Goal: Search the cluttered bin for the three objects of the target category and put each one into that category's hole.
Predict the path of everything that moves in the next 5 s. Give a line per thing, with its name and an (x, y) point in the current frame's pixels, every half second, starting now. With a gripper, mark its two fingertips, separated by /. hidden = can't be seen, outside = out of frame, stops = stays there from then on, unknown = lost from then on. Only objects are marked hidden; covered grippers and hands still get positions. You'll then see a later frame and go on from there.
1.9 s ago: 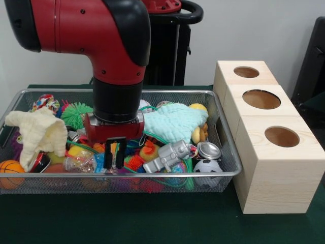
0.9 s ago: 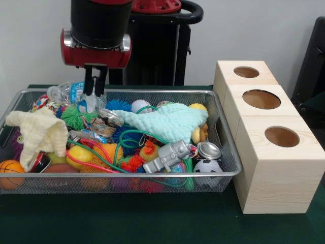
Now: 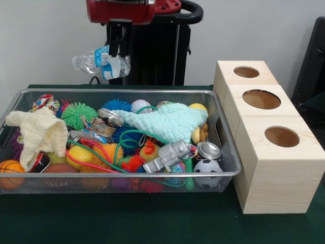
clear plastic bottle with blue label: (103, 63) (121, 63) (146, 74) (176, 70) (201, 64) (217, 68) (235, 71) (250, 72) (263, 85) (274, 96) hidden
gripper: (117, 55)/(117, 55) (137, 56)/(137, 56) (163, 67)/(163, 67) (194, 61)/(194, 61) (220, 51)/(220, 51) (237, 57)/(237, 57) (252, 64)/(252, 64) (271, 60)/(271, 60) (281, 68)/(281, 68) (290, 85)/(290, 85) (297, 77)/(297, 77)

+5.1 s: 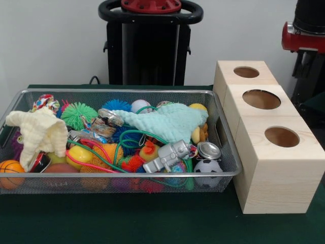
gripper: (297, 77)/(297, 77) (290, 72)/(290, 72) (269, 84)/(269, 84) (206, 101)/(206, 101) (142, 98)/(142, 98) (112, 85)/(112, 85) (132, 86)/(129, 85) (148, 90)/(131, 90) (142, 98)/(142, 98) (153, 98)/(153, 98) (165, 99)/(147, 101)

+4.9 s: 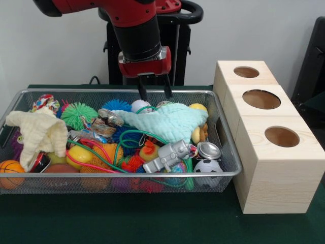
gripper: (165, 98)/(147, 100) (165, 105)/(147, 108) (159, 116)/(142, 119) (165, 109)/(149, 113) (184, 81)/(170, 86) (208, 77)/(196, 84) (207, 76)/(194, 83) (193, 70)/(179, 75) (194, 78)/(179, 83) (194, 88)/(178, 92) (191, 102)/(174, 106)

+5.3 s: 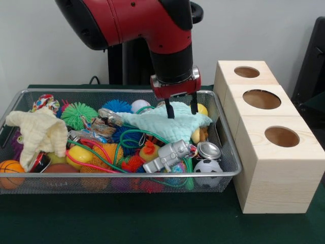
light blue cloth: (169, 121) (169, 122) (166, 121) (165, 121) (165, 120) (161, 119) (150, 117) (136, 112) (122, 107) (102, 104) (71, 106)
gripper: (191, 111)/(174, 115) (190, 121)/(173, 125) (185, 121)/(169, 125) (179, 122)/(163, 126) (173, 125)/(173, 125) (170, 123)/(170, 123) (145, 109)/(145, 109) (120, 95)/(120, 95) (112, 93)/(112, 93) (98, 87)/(98, 87) (64, 64)/(64, 64)

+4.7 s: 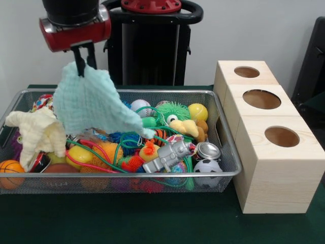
light blue cloth: (94, 103) (56, 108) (68, 106) (81, 102) (102, 95) (112, 98) (117, 113) stops
pale yellow cloth: (39, 134) (38, 134) (39, 132) (41, 126) (42, 125) stops
gripper: (84, 74)/(84, 74) (49, 62)/(49, 62) (58, 65)/(58, 65) (86, 59)/(86, 59) (102, 55)/(102, 55) (121, 64)/(121, 64) (135, 70)/(119, 78) (142, 75)/(127, 83) (155, 70)/(140, 78) (164, 76)/(149, 84) (172, 83)/(158, 90)

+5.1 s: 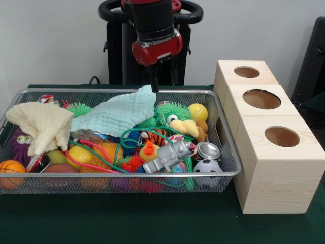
green spiky toy with eyes: (172, 115) (172, 115) (172, 115) (171, 116) (170, 118) (169, 119) (168, 120) (168, 120) (168, 119) (164, 114) (161, 104)
brown and yellow plush toy: (191, 130) (191, 130) (191, 130) (191, 130) (191, 130) (191, 130) (191, 130) (191, 130) (192, 129) (190, 127) (187, 123)
gripper: (172, 84)/(158, 91) (186, 84)/(174, 90) (197, 96)/(186, 102) (190, 107)/(177, 113) (185, 111)/(173, 117) (183, 114)/(170, 119) (181, 118)/(168, 124) (179, 124)/(170, 127) (175, 128)/(175, 128) (163, 112)/(163, 112) (151, 96)/(151, 96)

